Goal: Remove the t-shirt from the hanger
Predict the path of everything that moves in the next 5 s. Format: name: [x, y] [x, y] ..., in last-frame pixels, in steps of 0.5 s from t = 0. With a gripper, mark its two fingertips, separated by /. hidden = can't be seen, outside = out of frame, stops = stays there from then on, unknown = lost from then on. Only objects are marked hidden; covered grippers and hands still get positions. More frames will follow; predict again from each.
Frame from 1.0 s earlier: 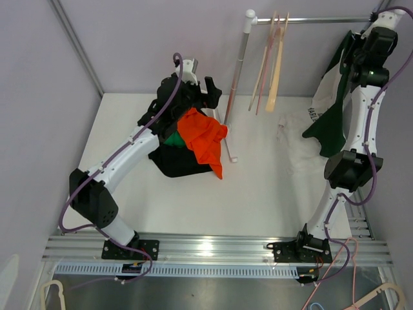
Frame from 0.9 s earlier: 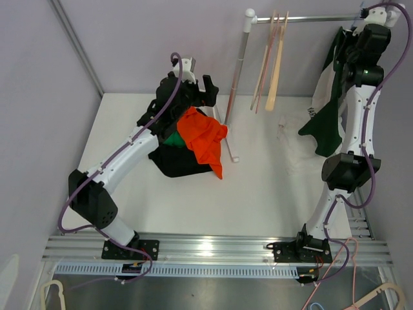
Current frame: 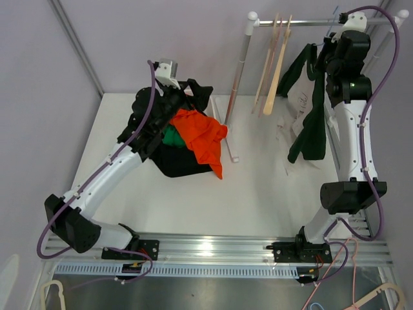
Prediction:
green and white t-shirt: [303, 110] [298, 126] [294, 149] [296, 146] [296, 146] [293, 170] [285, 177] [274, 179] [238, 140] [202, 110] [188, 117]
light blue wire hanger: [325, 53] [324, 74] [325, 98] [325, 98] [326, 97] [319, 104] [319, 108] [331, 104] [323, 83] [311, 63] [305, 53]
robot's left gripper: [189, 83]/[212, 87] [224, 101]/[244, 119] [270, 154]/[276, 183] [291, 168]/[297, 196] [298, 160]/[301, 166] [300, 202]/[300, 202] [301, 209]/[301, 209] [268, 180]/[268, 180] [247, 111]/[247, 111] [197, 16]/[197, 16] [174, 10]/[174, 10]
robot's right gripper: [324, 54]/[324, 54] [322, 74]/[322, 74] [324, 100]/[324, 100] [324, 100]/[324, 100] [324, 100]/[324, 100] [316, 98]/[316, 98] [315, 100]/[315, 100] [334, 93]/[334, 93] [325, 73]/[325, 73] [314, 49]/[314, 49] [307, 42]/[307, 42]

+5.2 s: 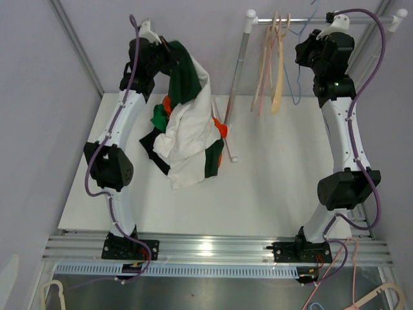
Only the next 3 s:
green and white t-shirt: [190, 123] [190, 141] stops
light blue wire hanger: [296, 53] [293, 62] [294, 65] [292, 65] [291, 66] [293, 60] [292, 62]
robot's left gripper: [182, 52]/[182, 52] [182, 111]/[182, 111] [184, 116]/[185, 116] [172, 112]/[188, 103] [148, 74]/[168, 65] [159, 88]/[180, 84] [162, 137]/[180, 140]
robot's right gripper: [297, 47]/[297, 47] [290, 54]/[290, 54] [294, 57]/[294, 57] [292, 60]/[292, 60] [289, 59]/[294, 59] [294, 59]/[321, 65] [300, 113]/[324, 124]

